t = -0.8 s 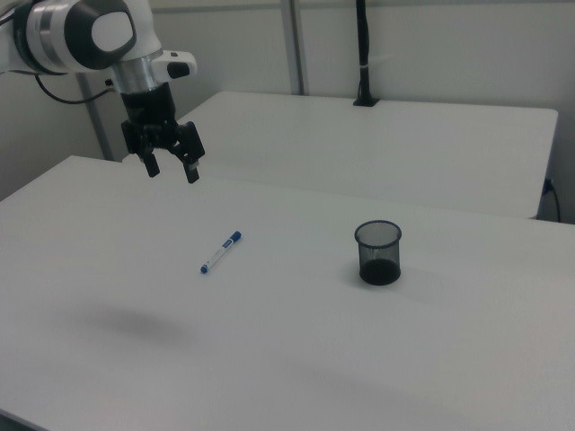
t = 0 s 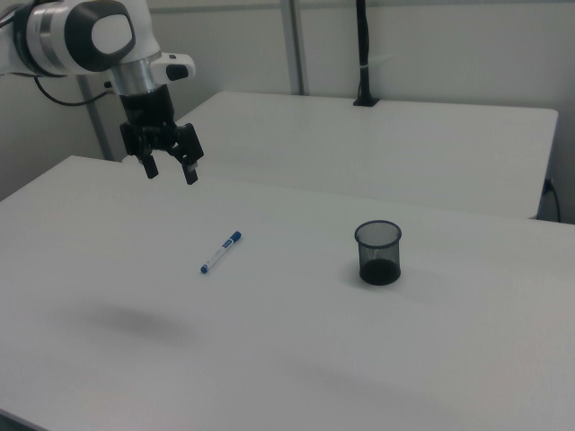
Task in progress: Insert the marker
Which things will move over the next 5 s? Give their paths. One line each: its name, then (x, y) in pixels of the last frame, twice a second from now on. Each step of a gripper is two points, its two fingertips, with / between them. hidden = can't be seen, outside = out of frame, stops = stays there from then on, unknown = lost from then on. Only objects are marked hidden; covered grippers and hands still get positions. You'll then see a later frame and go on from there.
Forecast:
blue and white marker: (221, 252) (221, 252) (221, 252) (222, 253) (223, 253) (229, 247) (254, 227) (302, 212) (350, 197) (379, 199) (382, 224)
gripper: (193, 181)/(158, 177) (216, 191)/(182, 186) (238, 217)/(207, 211) (232, 239)/(210, 234) (242, 245)/(225, 240) (238, 245)/(233, 244) (269, 215)/(264, 214) (341, 180)/(335, 178) (388, 165)/(382, 163) (393, 184)/(387, 181) (404, 203)/(396, 200)

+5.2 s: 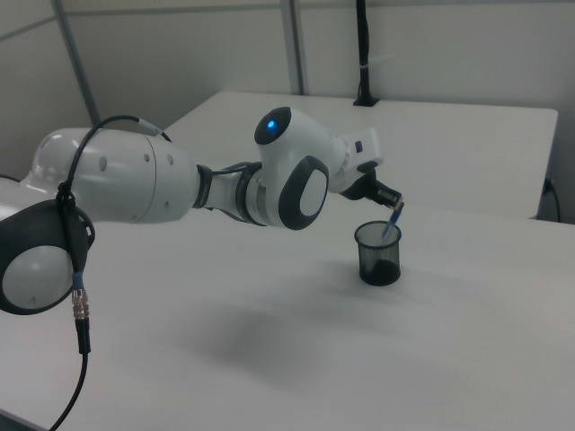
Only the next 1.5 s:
gripper: (402, 207)/(394, 204) (398, 202)/(375, 193) (314, 174)/(284, 168) (221, 166)/(188, 161)

